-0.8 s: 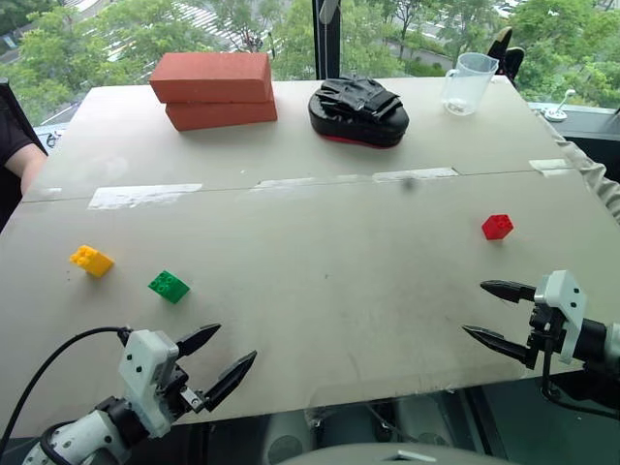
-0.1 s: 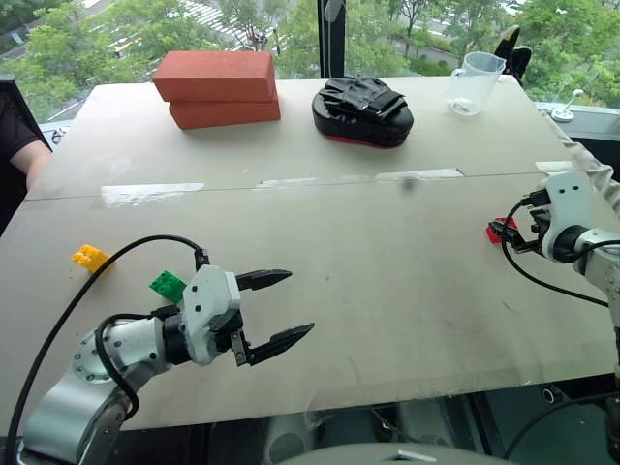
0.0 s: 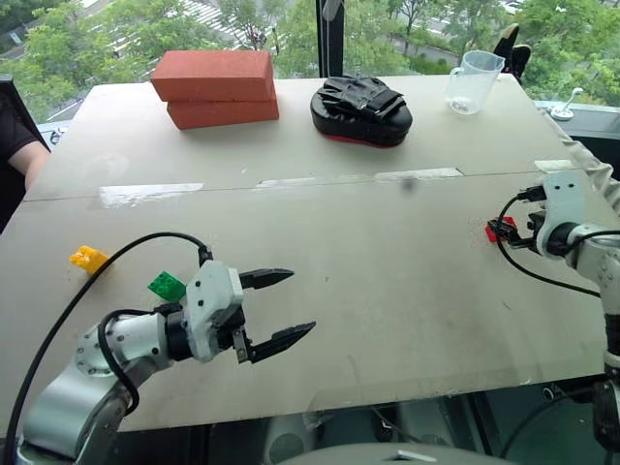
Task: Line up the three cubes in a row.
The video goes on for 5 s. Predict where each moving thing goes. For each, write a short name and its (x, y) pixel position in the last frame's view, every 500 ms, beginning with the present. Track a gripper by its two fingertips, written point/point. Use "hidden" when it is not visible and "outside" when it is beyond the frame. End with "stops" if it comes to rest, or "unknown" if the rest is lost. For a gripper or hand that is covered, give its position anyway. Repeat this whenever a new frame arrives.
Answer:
red toy cube: (501, 230) (497, 228) (445, 235) (393, 243) (363, 247) stops
green toy cube: (169, 287) (169, 287) hidden hidden hidden (169, 286) (170, 285) (230, 243) (300, 239) (313, 244) (310, 247)
left gripper: (294, 272)/(316, 322) (294, 268)/(317, 316) (279, 275)/(304, 321) (265, 281)/(291, 326) (234, 284)/(266, 319) (171, 281)/(213, 296) (168, 273)/(196, 285) (228, 228)/(247, 245) (304, 225)/(312, 247) (319, 232)/(323, 255) (310, 214)/(313, 246)
right gripper: (494, 222)/(487, 223) (489, 224)/(481, 230) (439, 228)/(435, 241) (388, 231)/(388, 252) (350, 228)/(355, 260) (346, 219)/(353, 269) (368, 227)/(370, 284) (394, 231)/(386, 290) (423, 242)/(408, 297) (439, 250)/(423, 304) (441, 249)/(425, 305)

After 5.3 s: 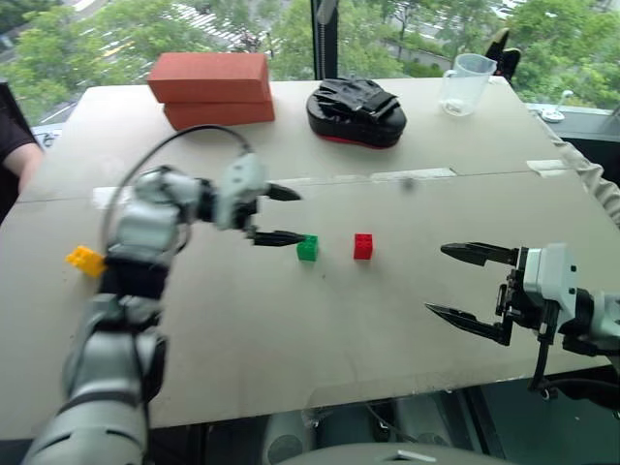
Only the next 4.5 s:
yellow toy cube: (87, 262) (99, 255) (99, 255) (90, 258) (175, 245) (257, 235) (250, 240) stops
left gripper: (302, 199)/(306, 238) (101, 226)/(151, 224) (60, 239)/(108, 248) (85, 246)/(117, 257) (179, 237)/(196, 252) (270, 229)/(272, 248) (264, 235)/(264, 254) (269, 234)/(268, 255) (268, 229)/(265, 264) (215, 235)/(233, 268)
right gripper: (440, 248)/(424, 304) (401, 236)/(396, 295) (388, 236)/(387, 297) (397, 240)/(392, 302) (404, 243)/(398, 301) (412, 244)/(404, 301) (419, 247)/(408, 303) (420, 242)/(408, 300) (420, 241)/(407, 298) (456, 260)/(439, 305)

